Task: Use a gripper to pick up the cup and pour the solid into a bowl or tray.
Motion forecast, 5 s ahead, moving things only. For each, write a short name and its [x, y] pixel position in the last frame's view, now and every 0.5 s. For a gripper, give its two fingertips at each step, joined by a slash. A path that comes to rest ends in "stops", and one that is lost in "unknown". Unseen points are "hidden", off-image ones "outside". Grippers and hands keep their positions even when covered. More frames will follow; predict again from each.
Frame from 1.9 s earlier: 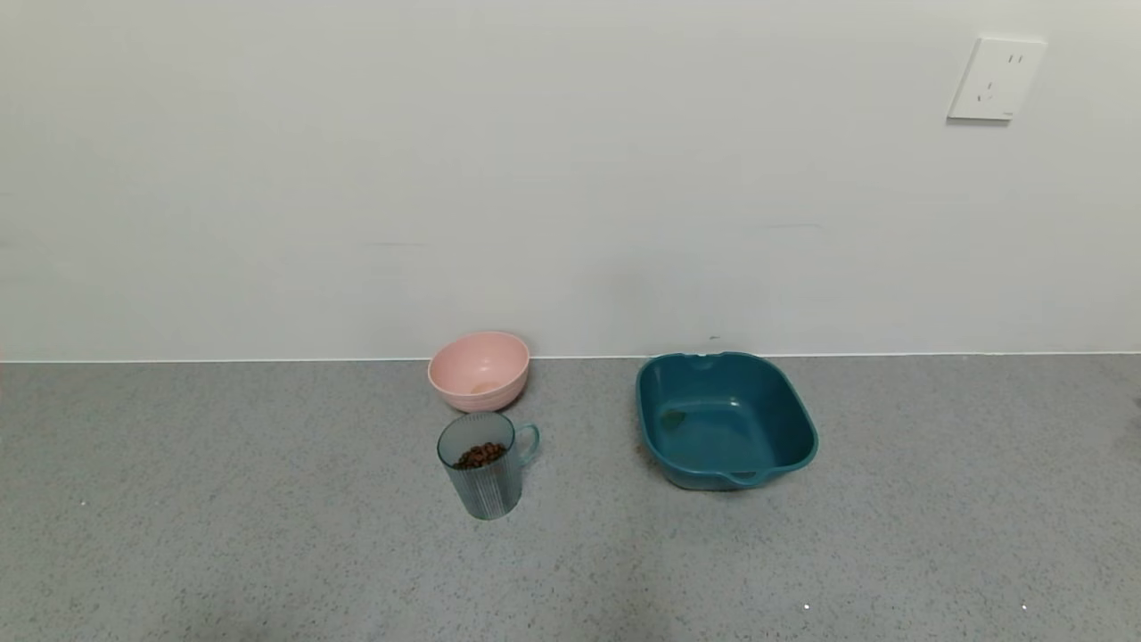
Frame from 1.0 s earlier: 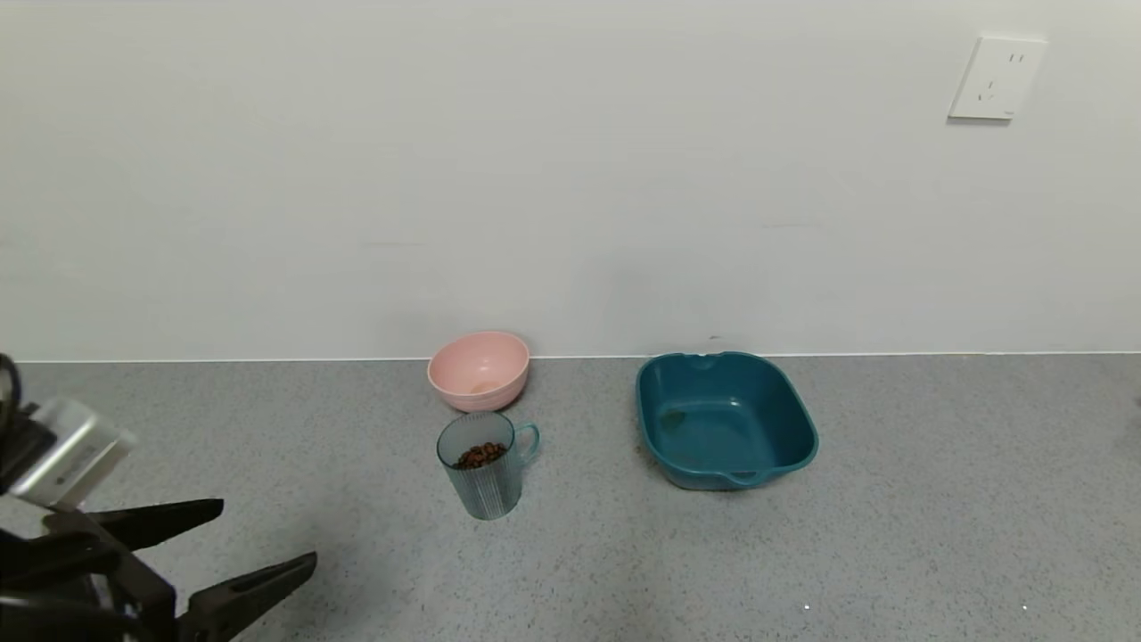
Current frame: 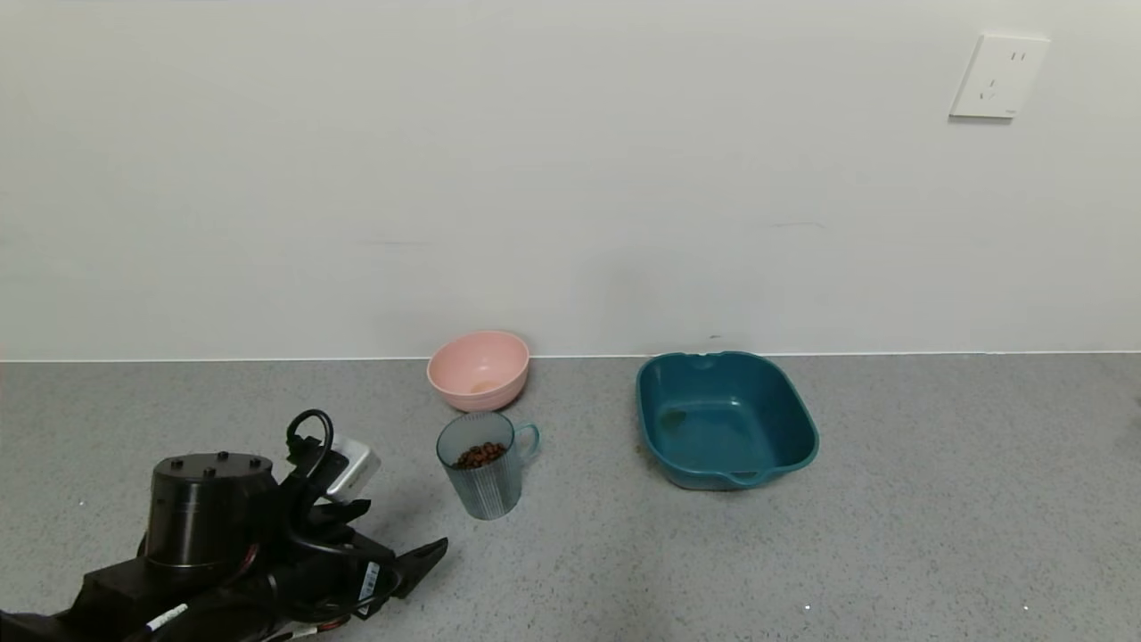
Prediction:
translucent blue ribbed cup: [485, 465] [485, 465] [485, 465] [485, 465] [487, 463] [490, 461] [494, 453] [496, 450] [493, 448] [493, 447] [489, 439]
robot's left gripper: [368, 505]/[443, 540] [408, 496]/[481, 523] [429, 498]/[500, 521] [443, 478]/[514, 496] [452, 456]/[521, 472] [459, 450]/[526, 464] [464, 447]/[530, 460] [463, 443]/[530, 454] [470, 444]/[522, 452] [471, 446]/[522, 455] [466, 438]/[519, 447]

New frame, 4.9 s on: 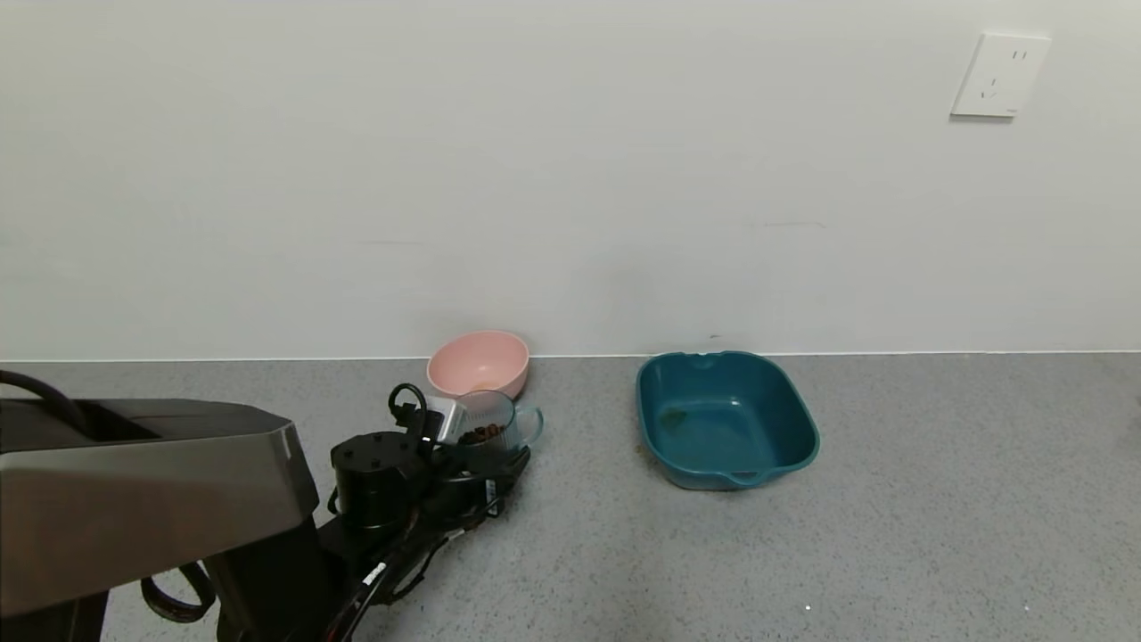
translucent blue ribbed cup: [490, 442] [476, 417] [423, 351] [376, 314] [365, 323] [371, 325] [376, 328] [382, 331] [387, 332] [392, 333] [397, 333]
robot's left gripper: [467, 440]/[520, 449] [447, 414]/[506, 421] [386, 351]/[453, 350] [328, 324]/[398, 324] [314, 328]/[381, 331] [322, 329]/[386, 338] [329, 329]/[390, 339] [335, 329]/[393, 343] [341, 327]/[397, 348] [353, 326]/[405, 351] [364, 324]/[412, 354]

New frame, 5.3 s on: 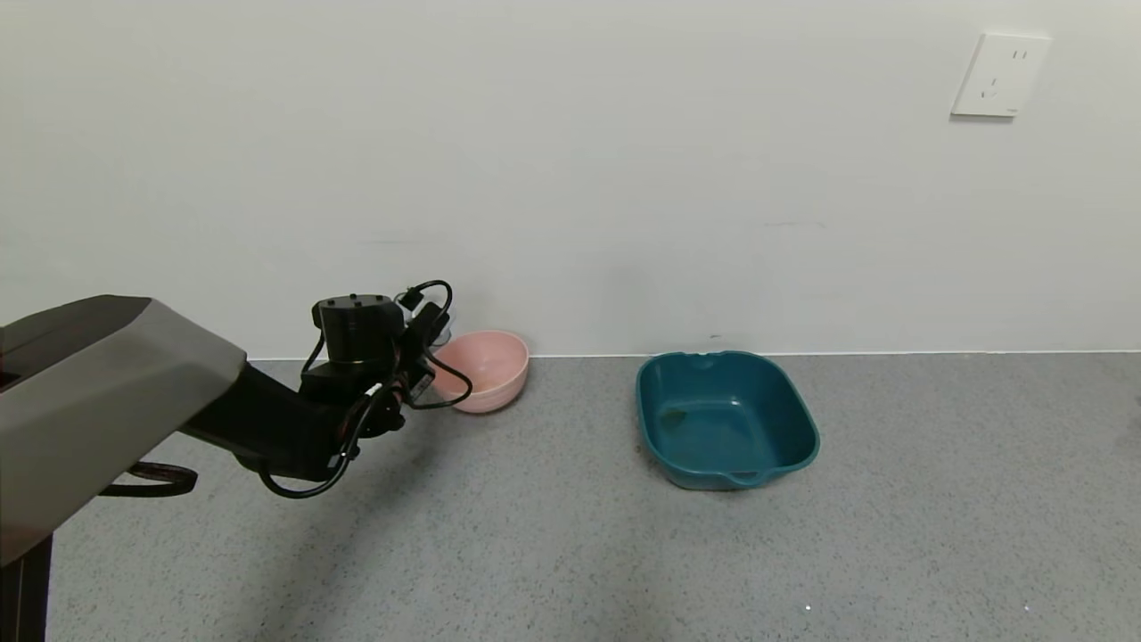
translucent blue ribbed cup: [401, 333] [407, 333] [408, 330] [413, 330] [418, 330] [424, 330] [429, 331] stops
robot's left gripper: [367, 324]/[413, 356] [369, 321]/[411, 356] [372, 315]/[408, 354] [375, 312]/[406, 355] [380, 309]/[405, 354] [390, 305]/[410, 352] [396, 303]/[412, 350] stops

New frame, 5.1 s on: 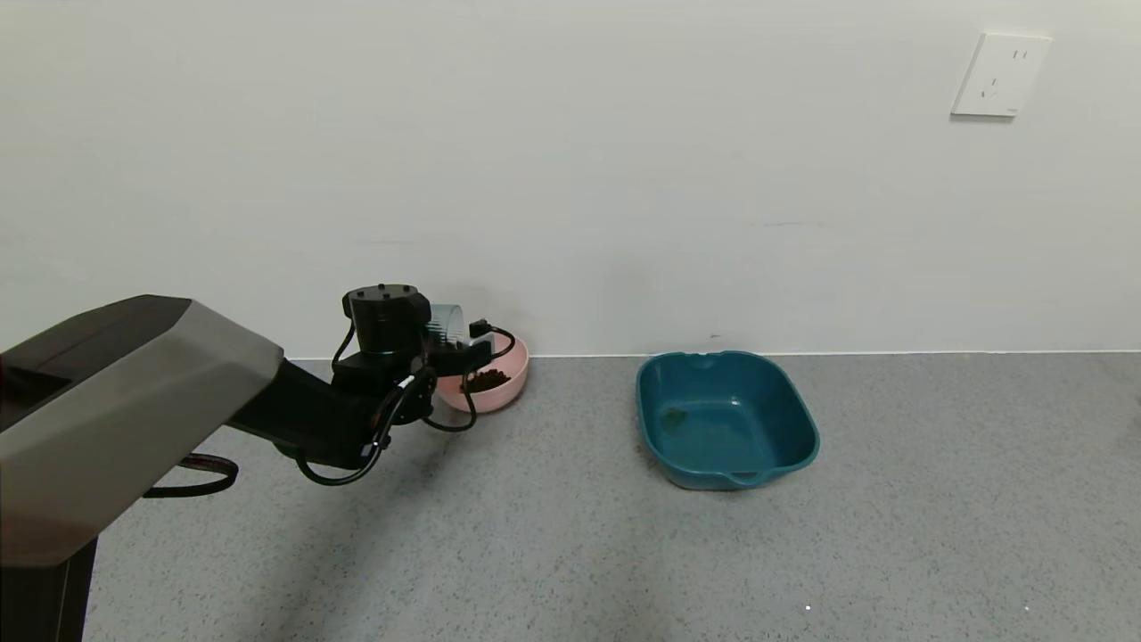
translucent blue ribbed cup: [435, 333] [436, 336] [437, 336] [437, 335] [439, 336] [439, 337] [431, 333] [424, 331] [423, 338] [407, 341] [397, 351]
robot's left gripper: [401, 301]/[408, 350] [401, 302]/[406, 352] [401, 302]/[405, 352] [400, 300]/[403, 350] [400, 300]/[403, 351] [401, 301]/[404, 352] [393, 300]/[398, 350] [382, 301]/[396, 350] [374, 320]/[400, 366] [355, 327]/[396, 369] [346, 343]/[398, 381]

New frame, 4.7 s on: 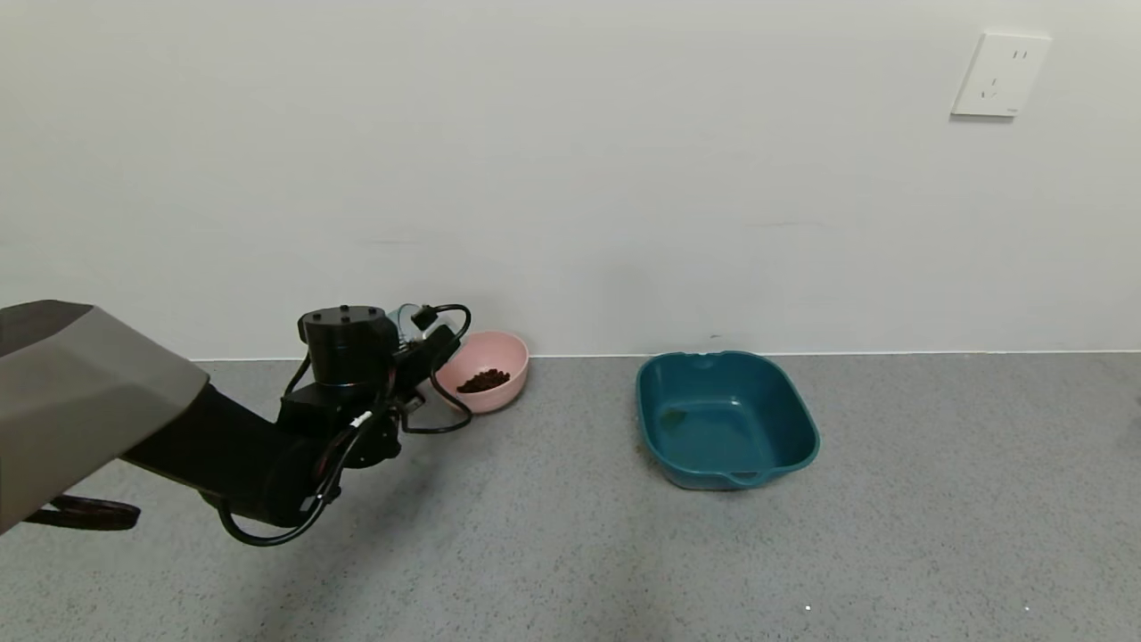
translucent blue ribbed cup: [403, 342] [395, 356] [411, 362] [428, 378] [472, 388] [523, 410] [554, 432] [563, 449] [566, 459] stops
robot's left gripper: [352, 333]/[396, 374] [350, 356]/[406, 393] [381, 362]/[443, 385] [421, 380]/[478, 397] [459, 387]/[520, 401] [500, 415]/[563, 424] [523, 431]/[584, 438] [533, 454]/[592, 461] [534, 460]/[592, 467] stops

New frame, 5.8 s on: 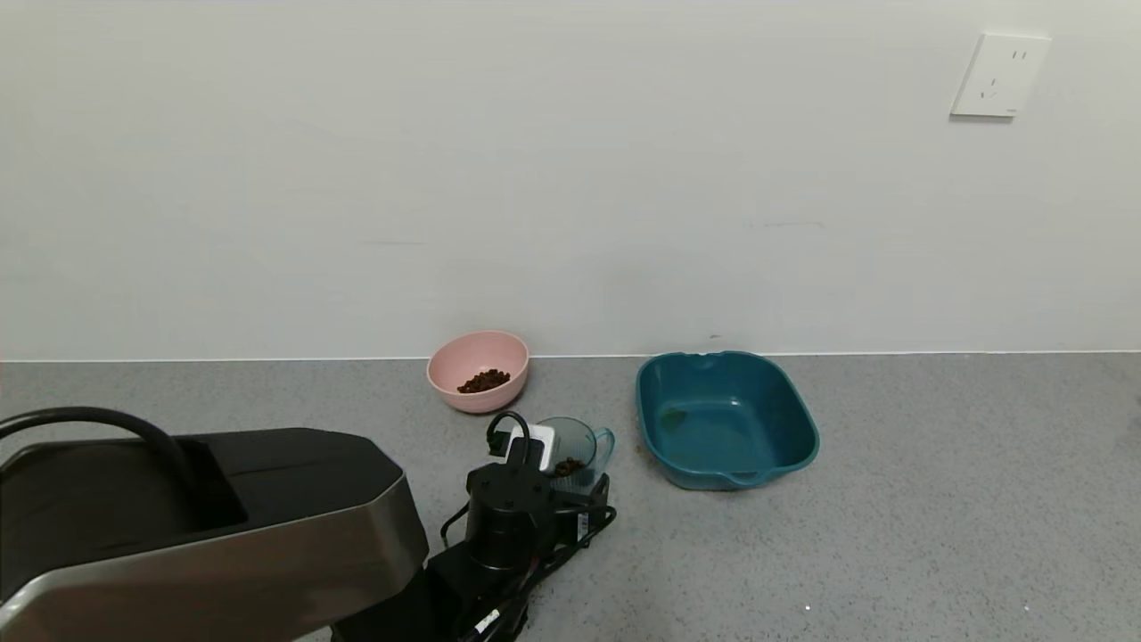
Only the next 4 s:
robot's left gripper: [524, 464]/[599, 474] [512, 441]/[593, 455] [461, 390]/[545, 416] [310, 335]/[397, 364] [64, 390]/[178, 435] outside outside stops

